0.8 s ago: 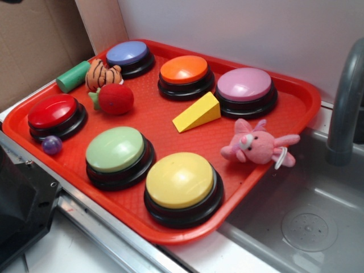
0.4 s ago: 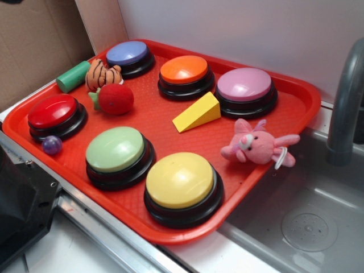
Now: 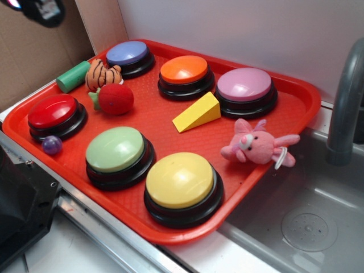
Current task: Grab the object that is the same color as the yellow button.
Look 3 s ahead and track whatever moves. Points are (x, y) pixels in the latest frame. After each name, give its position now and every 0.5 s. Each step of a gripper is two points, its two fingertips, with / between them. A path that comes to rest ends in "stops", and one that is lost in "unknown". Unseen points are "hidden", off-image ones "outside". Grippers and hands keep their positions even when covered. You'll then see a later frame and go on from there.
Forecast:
yellow wedge block: (199, 113) (199, 113) (199, 113) (199, 113) (199, 113) (170, 90) (141, 67)
robot's right gripper: (27, 11)/(54, 22) (99, 38)/(124, 53) (161, 74)/(183, 91) (185, 105)/(206, 123) (195, 109)/(213, 126) (196, 110)/(212, 124) (154, 73)/(174, 84)

